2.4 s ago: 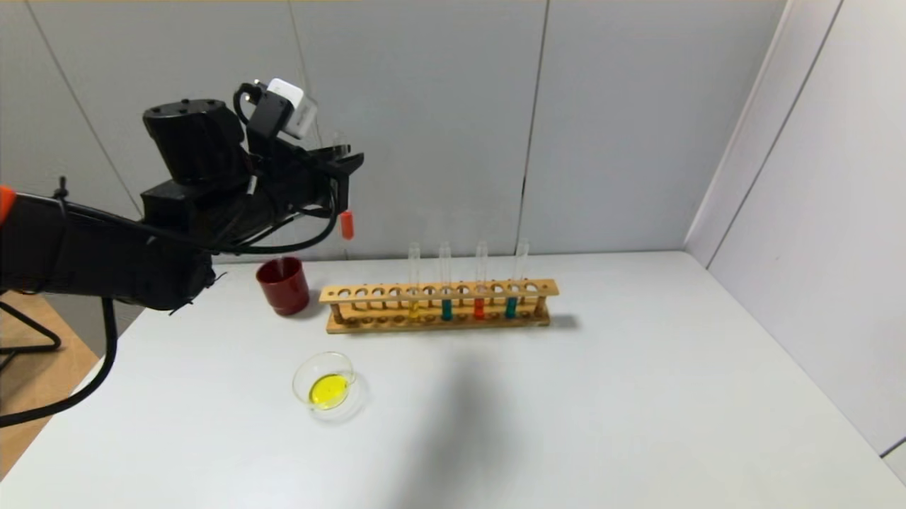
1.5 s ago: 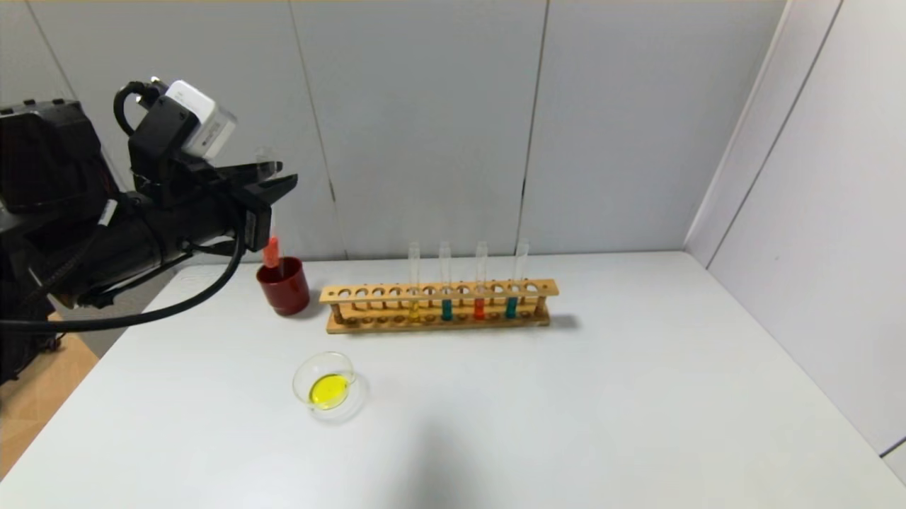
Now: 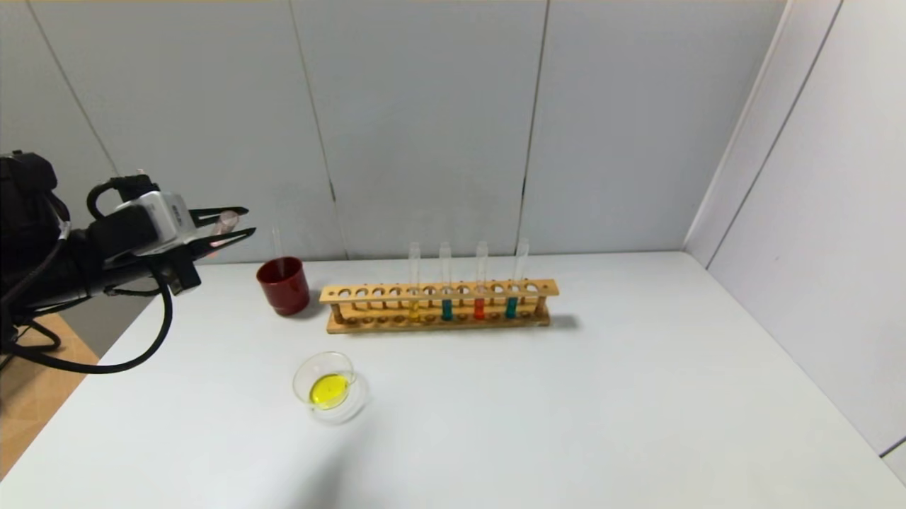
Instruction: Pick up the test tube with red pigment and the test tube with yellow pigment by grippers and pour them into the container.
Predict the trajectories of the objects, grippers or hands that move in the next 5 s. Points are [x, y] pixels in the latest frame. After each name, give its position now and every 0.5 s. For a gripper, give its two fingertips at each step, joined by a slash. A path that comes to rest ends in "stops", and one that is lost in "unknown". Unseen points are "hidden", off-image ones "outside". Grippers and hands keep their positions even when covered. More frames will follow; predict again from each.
test tube with red pigment: [217, 236] [217, 235] [217, 222] [239, 242] [255, 249] [256, 248] [258, 251] [261, 256] [265, 260] stops
robot's left gripper: [244, 220]/[250, 231] [247, 227]/[251, 239] [244, 214]/[248, 226] [263, 233]/[266, 245] [278, 243]/[281, 255] [281, 245]/[283, 256] [282, 251]/[284, 262] [285, 258]/[287, 269] [292, 260]/[293, 270] [298, 269]/[298, 280] [297, 271]/[297, 281]

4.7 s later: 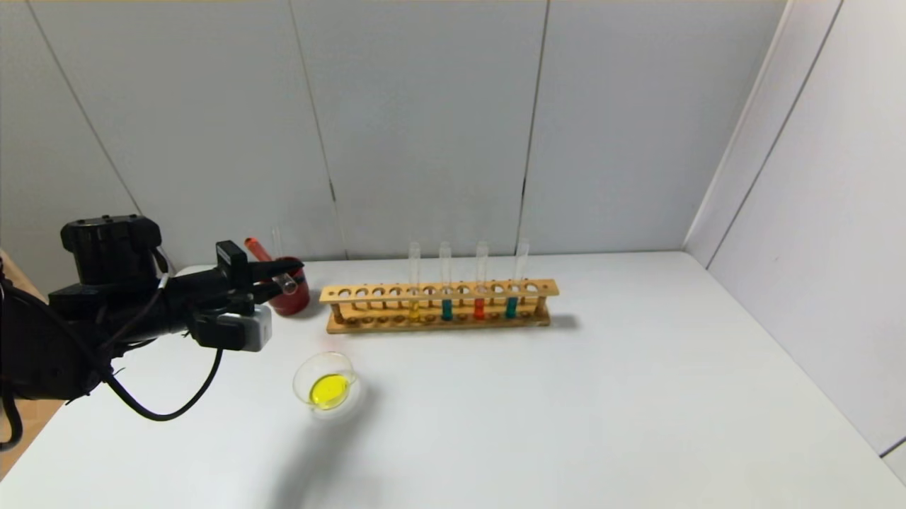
test tube with red pigment: [270, 264] [268, 265] [271, 268] [276, 273] [277, 278] [276, 274] [273, 272] [272, 264] [268, 257] [264, 249] [260, 242]
robot's left gripper: [299, 271]/[299, 281] [296, 273]/[296, 283] [299, 276]/[298, 286] [305, 282]/[304, 292] [304, 289]/[303, 298] [301, 283]/[299, 292] [301, 284]/[300, 293] [300, 279]/[298, 287] [299, 281]/[297, 289] [298, 273]/[295, 280] [294, 265]/[291, 271]

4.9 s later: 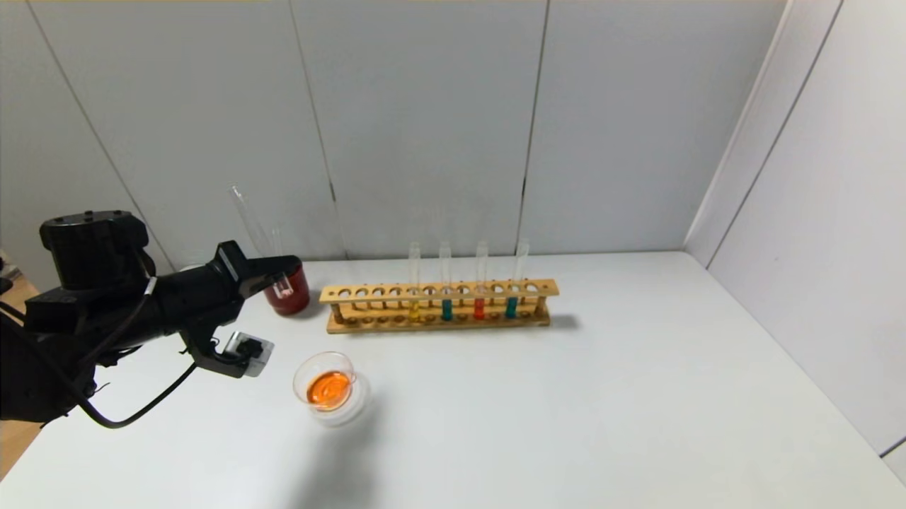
test tube with red pigment: [260, 242] [256, 242] [252, 243] [252, 237] [255, 226] [262, 184] [261, 213] [274, 223] [279, 234] [282, 247] [285, 257]
robot's left gripper: [295, 266]/[291, 273] [291, 257]/[288, 263] [291, 255]/[287, 261] [290, 278]/[289, 288] [285, 219]/[290, 230] [280, 149]/[289, 155] [271, 184]/[280, 188] [277, 180]/[286, 183] [287, 197]/[295, 199] [288, 204]/[295, 206] [282, 203]/[303, 209]

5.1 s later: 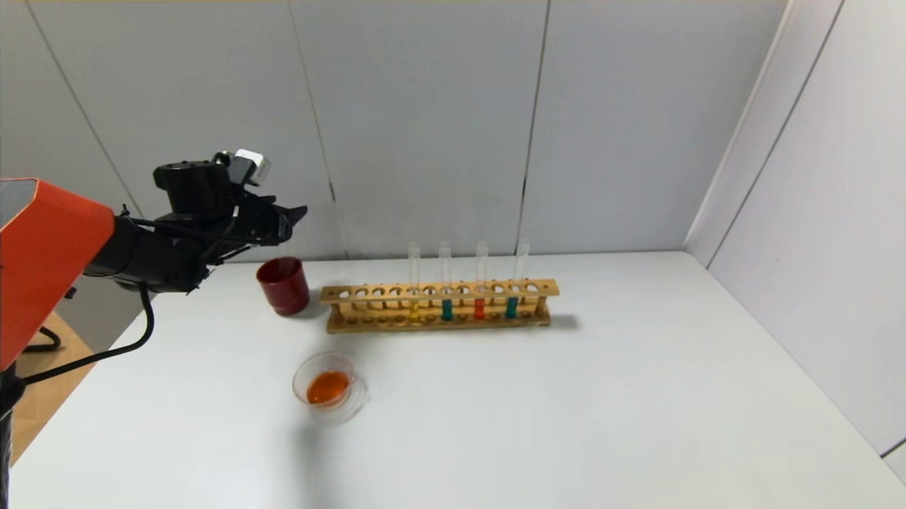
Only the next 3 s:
robot's left gripper: [280, 202]/[305, 209] [256, 176]/[306, 190] [158, 99]/[234, 118] outside/[72, 185] outside outside outside

